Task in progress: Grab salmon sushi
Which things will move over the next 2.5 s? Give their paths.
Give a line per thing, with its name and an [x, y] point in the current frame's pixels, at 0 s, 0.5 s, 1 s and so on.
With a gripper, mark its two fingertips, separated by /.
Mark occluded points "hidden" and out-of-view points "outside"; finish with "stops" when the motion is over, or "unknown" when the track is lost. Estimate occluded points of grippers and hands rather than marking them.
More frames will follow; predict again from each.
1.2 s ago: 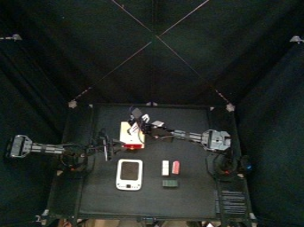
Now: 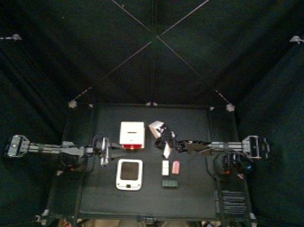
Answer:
right gripper: [158, 148]/[156, 143] [165, 164]/[164, 160] [176, 171]/[173, 164] [176, 171]/[173, 164] stops

